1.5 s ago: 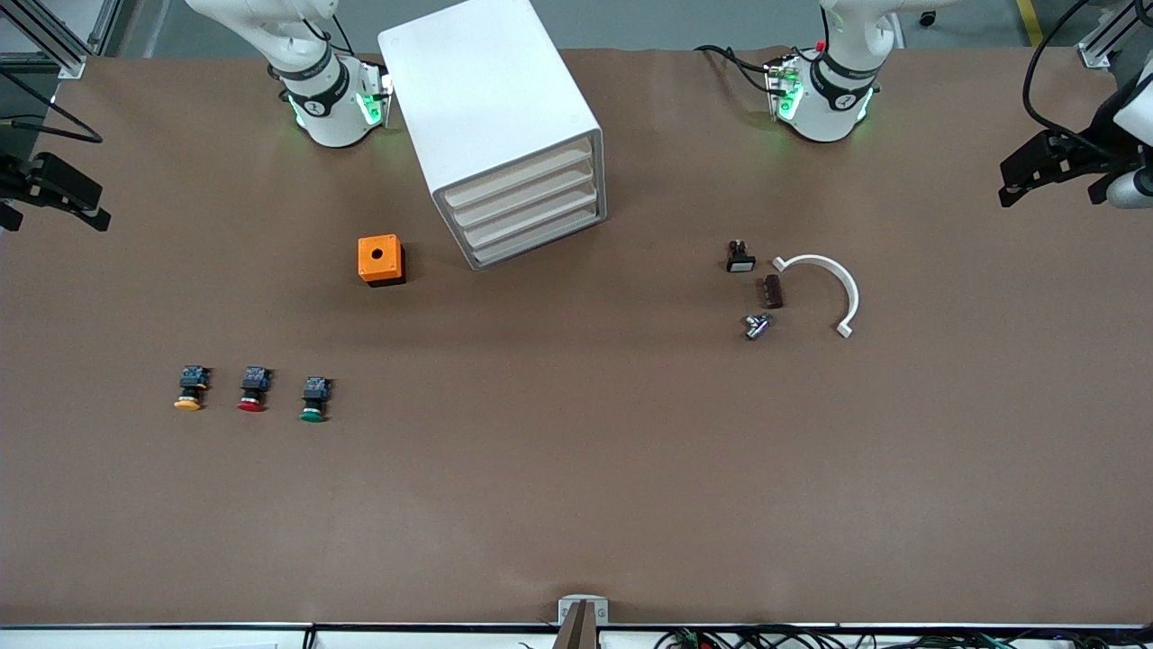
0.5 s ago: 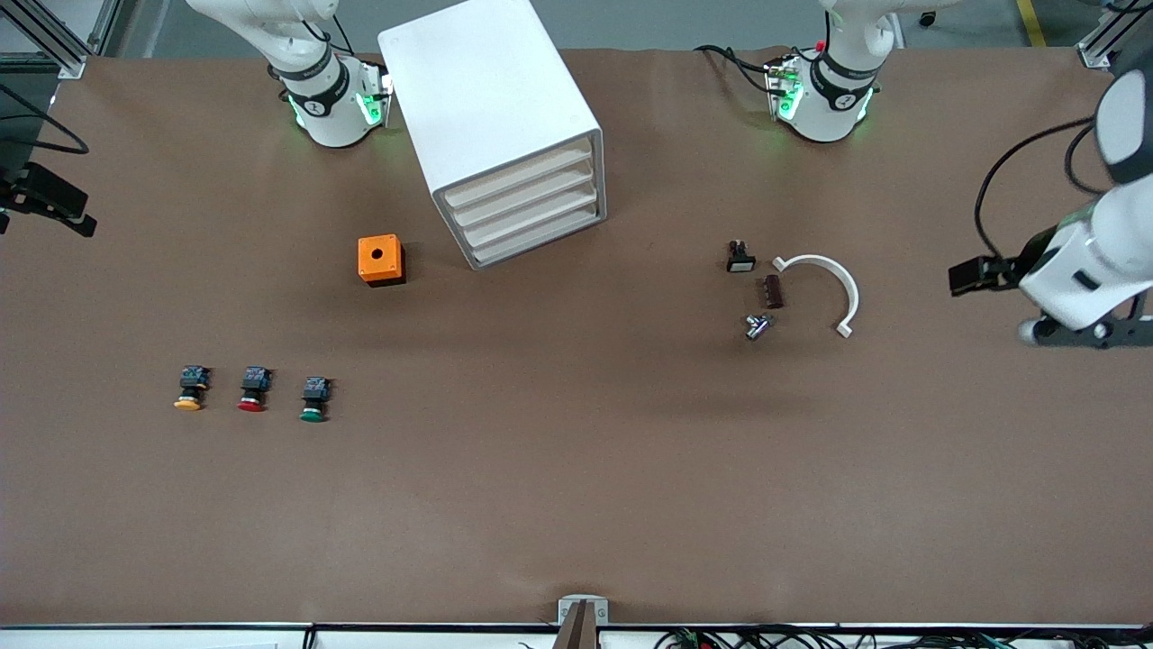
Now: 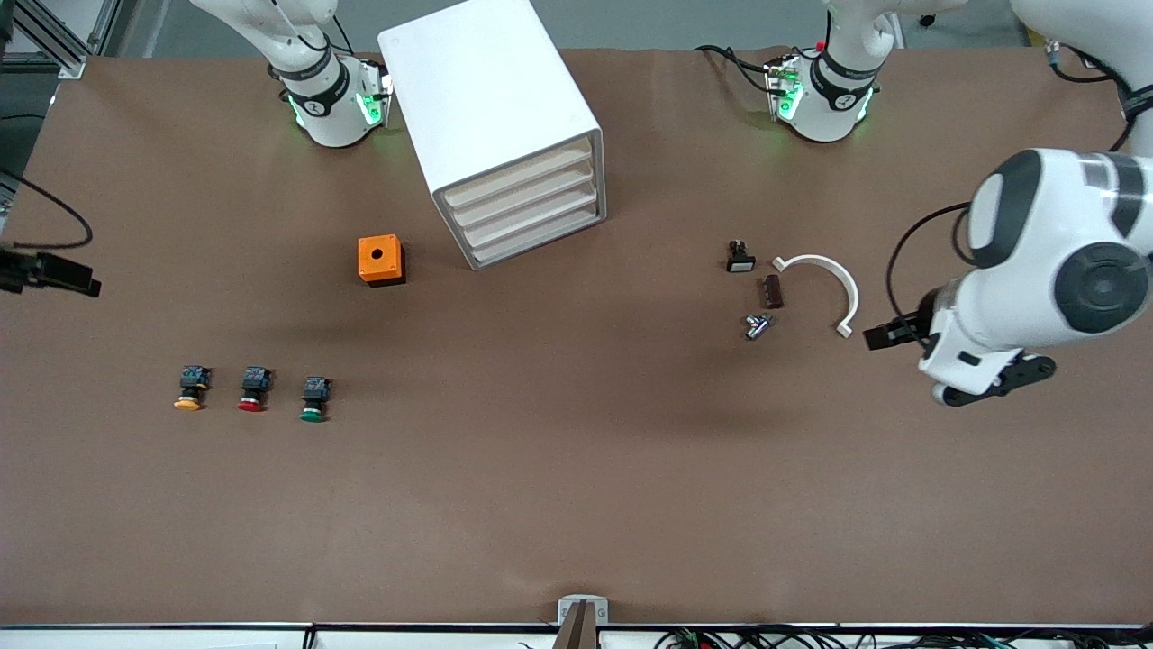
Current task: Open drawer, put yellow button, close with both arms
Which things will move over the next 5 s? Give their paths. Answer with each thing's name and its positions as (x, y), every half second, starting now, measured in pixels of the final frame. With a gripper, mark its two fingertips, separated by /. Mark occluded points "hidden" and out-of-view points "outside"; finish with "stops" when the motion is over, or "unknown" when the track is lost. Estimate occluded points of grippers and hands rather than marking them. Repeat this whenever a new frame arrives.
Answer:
yellow push button: (191, 386) (191, 386) (191, 386) (191, 386) (191, 386) (190, 386) (185, 384) (181, 382) (176, 380) (171, 379) (166, 377)
robot's left gripper: (878, 336)/(938, 316) (831, 339)/(879, 302) (831, 339)/(879, 302) (824, 339)/(868, 298) (822, 339)/(864, 297) (816, 338)/(854, 293) (807, 338)/(839, 289) stops
robot's right gripper: (24, 285)/(95, 289) (67, 354)/(126, 354) (119, 363)/(172, 363) (143, 371)/(192, 372) (163, 373)/(209, 374) (172, 374)/(210, 375) (185, 380)/(205, 380) (178, 390)/(199, 390) (165, 376)/(189, 375) (162, 367)/(187, 367) (152, 369)/(179, 368)

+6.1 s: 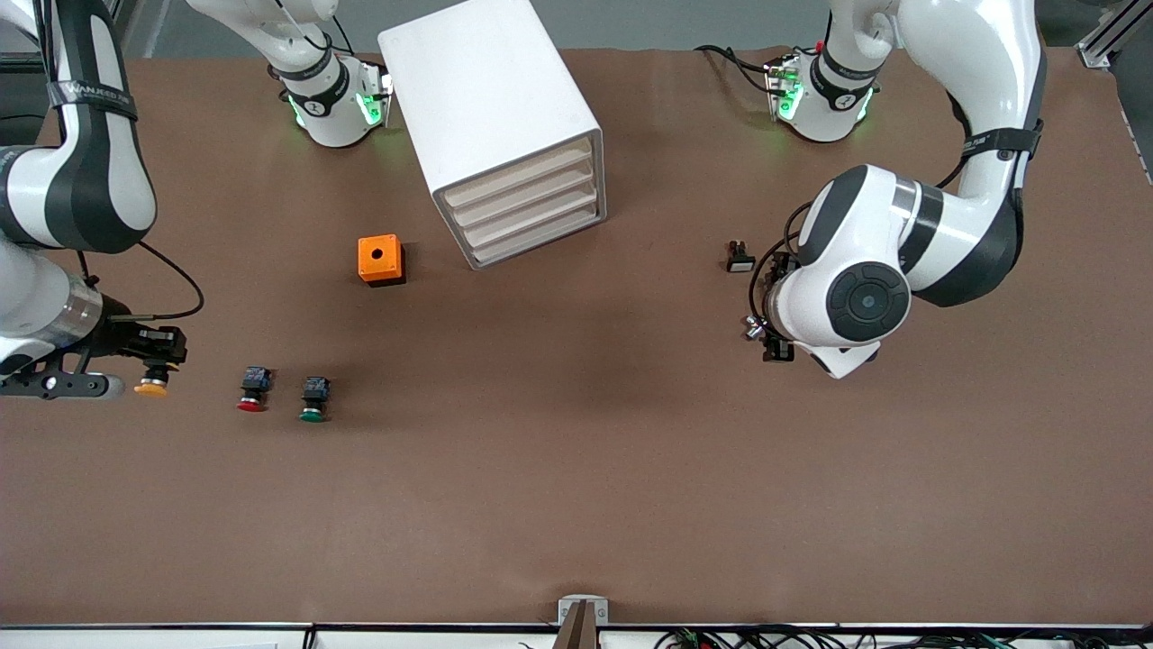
yellow push button: (155, 373) (173, 362) (196, 345) (207, 332) (208, 327) (208, 326) (209, 325) (210, 324) (212, 323) (256, 308) (307, 292)
white cabinet drawer: (492, 112) (492, 112) (492, 112) (492, 112) (492, 112) (492, 112) (492, 112) (492, 112) (492, 112) (511, 148) (532, 190)
robot's left gripper: (766, 337)/(771, 280) (762, 336)/(768, 278) (731, 326)/(739, 270) (705, 323)/(713, 268) (663, 320)/(671, 266) (587, 315)/(586, 265) (533, 267)/(524, 227) (518, 226)/(511, 201) (517, 194)/(511, 173) (517, 184)/(515, 178) (555, 250)/(553, 244)
robot's right gripper: (154, 356)/(181, 356) (163, 346)/(191, 347) (199, 323)/(227, 327) (207, 309)/(236, 314) (206, 305)/(236, 310) (208, 305)/(238, 310) (208, 302)/(237, 307) (209, 302)/(238, 307) (211, 302)/(240, 307) (216, 302)/(245, 306) (292, 276)/(318, 283)

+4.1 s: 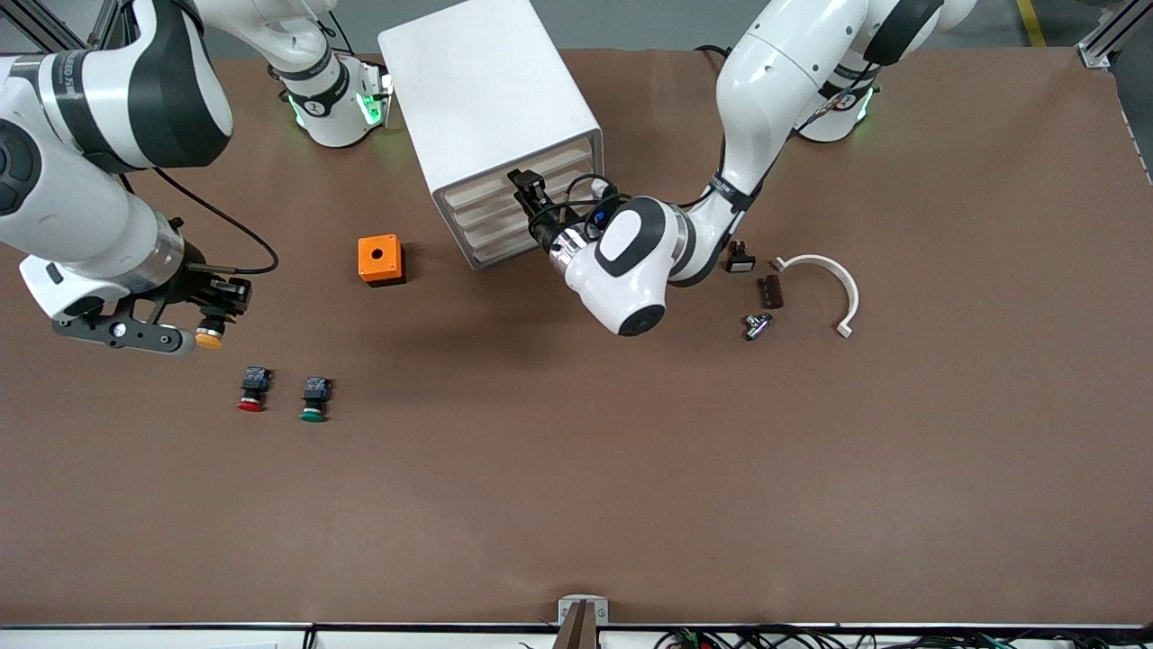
yellow push button: (213, 323) (263, 306) (314, 290) (405, 266) (500, 241) (541, 236) (550, 235) (551, 234) (551, 234) (530, 192) hidden
white cabinet drawer: (492, 112) (514, 154) (535, 195) (535, 201) (534, 205) (533, 206) (533, 206) (533, 206) (533, 206) (514, 165) (501, 136)
robot's left gripper: (517, 191)/(512, 173) (519, 188)/(517, 182) (559, 257)/(557, 252) (587, 302)/(581, 275) (676, 374)/(667, 330) (717, 396)/(716, 341) (711, 386)/(735, 334) (623, 351)/(661, 315) (574, 310)/(616, 280) (530, 246)/(573, 220) (509, 210)/(552, 185)
robot's right gripper: (211, 302)/(240, 307) (220, 301)/(249, 305) (307, 270)/(333, 278) (462, 204)/(482, 220) (532, 219)/(542, 241) (549, 222)/(557, 244) (558, 216)/(570, 246) (525, 195)/(546, 247) (419, 180)/(456, 231) (248, 204)/(298, 229) (133, 234)/(190, 244)

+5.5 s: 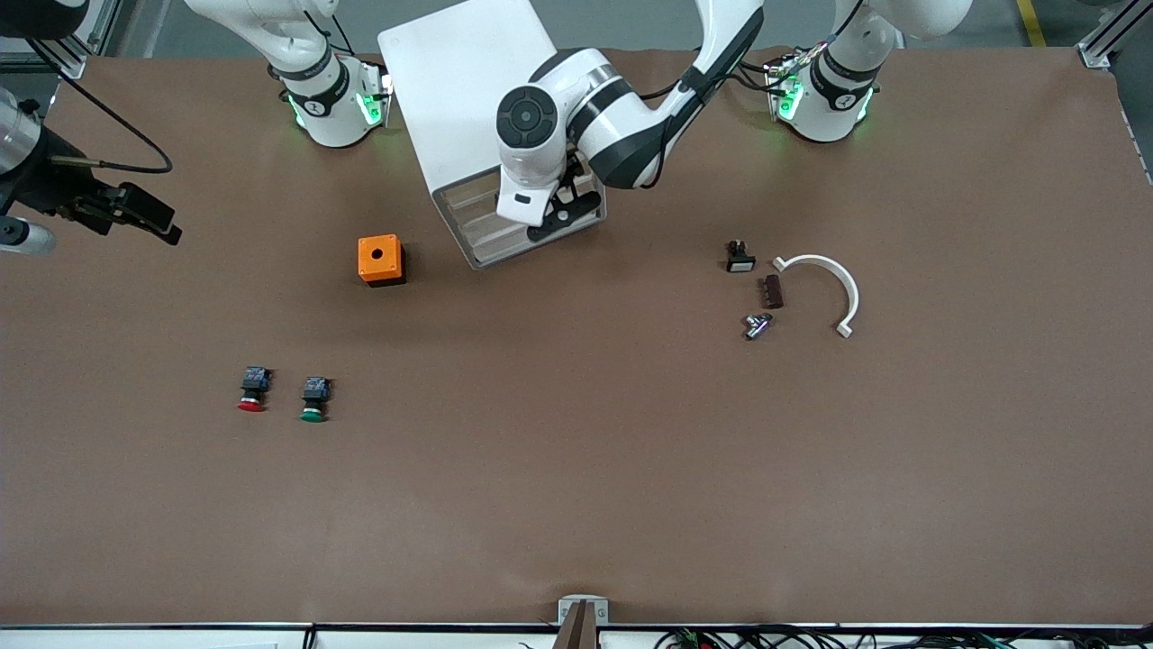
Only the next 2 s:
robot's left gripper: (520, 210)/(563, 185) (619, 306)/(661, 272) (761, 368)/(808, 330) (912, 341)/(970, 310) (1018, 270)/(1087, 253)
robot's right gripper: (113, 229)/(176, 238) (105, 219)/(173, 226) (49, 211)/(124, 215) (40, 207)/(116, 209) (31, 207)/(109, 209)

